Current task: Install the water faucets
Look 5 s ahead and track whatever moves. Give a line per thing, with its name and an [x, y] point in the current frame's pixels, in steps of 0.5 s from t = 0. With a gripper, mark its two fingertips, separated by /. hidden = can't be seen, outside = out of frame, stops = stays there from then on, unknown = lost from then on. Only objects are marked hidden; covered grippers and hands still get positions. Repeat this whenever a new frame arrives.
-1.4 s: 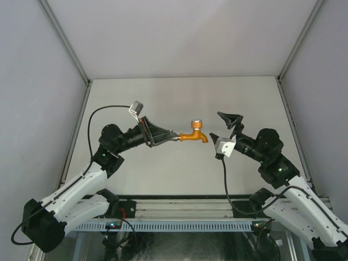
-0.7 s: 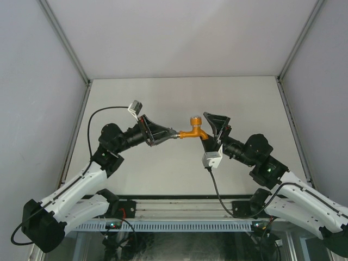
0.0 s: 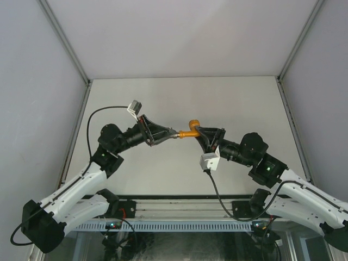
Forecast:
orange faucet: [192, 131] [191, 135] [190, 139] [189, 142] [185, 134] [185, 134] [185, 135] [185, 137] [184, 134] [183, 129] [182, 128]
silver metal tee fitting: [171, 134] [169, 135] [168, 136] [167, 137] [162, 131] [161, 131] [161, 131] stops
robot's left gripper: [175, 132]/[175, 131] [175, 132]/[176, 133] [171, 133]/[172, 136] [171, 134]/[172, 137] [165, 128]/[166, 129] [165, 128]/[165, 128] [165, 127]/[165, 127] [164, 129]/[164, 129] stops
robot's right gripper: [193, 133]/[194, 129] [195, 139]/[196, 134] [191, 141]/[191, 140] [198, 132]/[204, 118] [209, 137]/[220, 117] [194, 132]/[198, 118] [188, 128]/[189, 124] [187, 134]/[189, 128] [189, 137]/[189, 132] [188, 135]/[188, 135] [193, 130]/[195, 128]

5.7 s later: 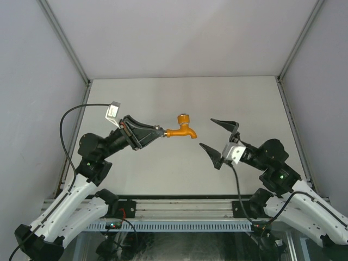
orange faucet: [182, 128] [183, 130] [183, 131] [184, 132] [185, 137] stops
robot's right gripper: [200, 142]/[210, 119] [193, 136]/[198, 118] [184, 136]/[186, 123] [183, 131]/[184, 128] [185, 141]/[185, 136] [182, 142]/[182, 142] [185, 132]/[186, 128] [206, 120]/[223, 103] [198, 142]/[207, 121] [188, 138]/[195, 124] [185, 136]/[187, 132]

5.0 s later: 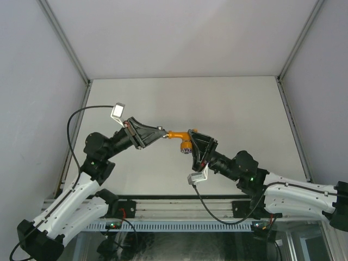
robot's right gripper: [186, 135]/[187, 132] [187, 138]/[188, 134] [188, 143]/[189, 140] [190, 134]/[189, 132] [203, 126]/[212, 112] [190, 150]/[196, 128] [182, 143]/[188, 123] [184, 135]/[185, 131] [188, 136]/[188, 133] [186, 135]/[186, 135] [194, 121]/[198, 119]

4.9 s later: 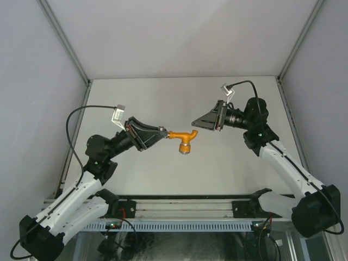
orange faucet: [183, 139] [183, 139] [183, 138] [182, 136] [183, 138] [184, 139] [183, 134] [182, 133] stops
robot's right gripper: [193, 122]/[195, 122] [200, 141]/[211, 118] [193, 139]/[200, 124] [185, 135]/[188, 128] [186, 136]/[187, 133] [188, 140]/[189, 135] [188, 139]/[188, 136] [189, 137]/[190, 133] [204, 136]/[216, 116] [196, 145]/[205, 125] [193, 142]/[200, 126]

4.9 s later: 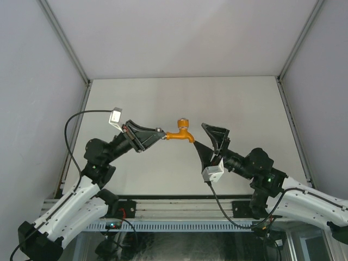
orange faucet: [181, 132] [181, 133] [181, 134] [182, 139] [182, 142] [182, 141] [181, 140] [181, 140] [178, 138] [176, 135] [177, 133]
robot's left gripper: [163, 131]/[163, 132] [163, 131]/[164, 132] [164, 132]/[164, 133] [164, 133]/[164, 135] [165, 134]/[165, 136] [163, 133]/[164, 134] [163, 133]/[164, 135] [164, 134]/[164, 135] [162, 134]/[162, 133] [159, 132]/[159, 130] [160, 128]/[160, 126]
robot's right gripper: [193, 142]/[201, 126] [181, 142]/[183, 131] [181, 137]/[182, 134] [182, 140]/[183, 135] [183, 141]/[184, 138] [181, 137]/[181, 134] [191, 136]/[195, 123] [193, 144]/[198, 127] [189, 134]/[192, 125] [182, 135]/[182, 128] [182, 132]/[182, 126]

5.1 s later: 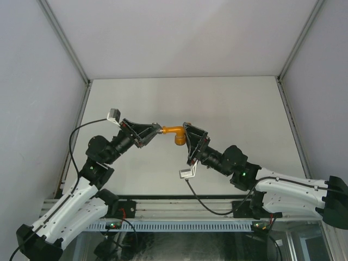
orange faucet: [177, 132] [179, 138] [179, 139] [180, 141] [180, 141] [181, 140] [182, 138] [183, 138] [184, 139] [186, 140] [192, 141]
silver metal tee fitting: [155, 129] [157, 132] [157, 133] [158, 135] [160, 135] [160, 133] [160, 132] [161, 133] [162, 132] [164, 134] [171, 142]
robot's left gripper: [161, 128]/[160, 126] [163, 130]/[163, 129] [164, 132]/[163, 132] [163, 131]/[163, 131] [164, 133]/[164, 133] [165, 130]/[165, 131] [165, 129]/[165, 129] [165, 130]/[165, 130] [166, 130]/[166, 130] [167, 130]/[167, 129] [156, 129]/[164, 127]
robot's right gripper: [182, 132]/[182, 126] [184, 135]/[184, 130] [187, 142]/[191, 125] [190, 140]/[196, 119] [178, 143]/[180, 132] [176, 141]/[176, 136] [175, 135]/[176, 133] [177, 142]/[177, 135] [179, 138]/[179, 134] [181, 138]/[182, 135] [187, 137]/[189, 135]

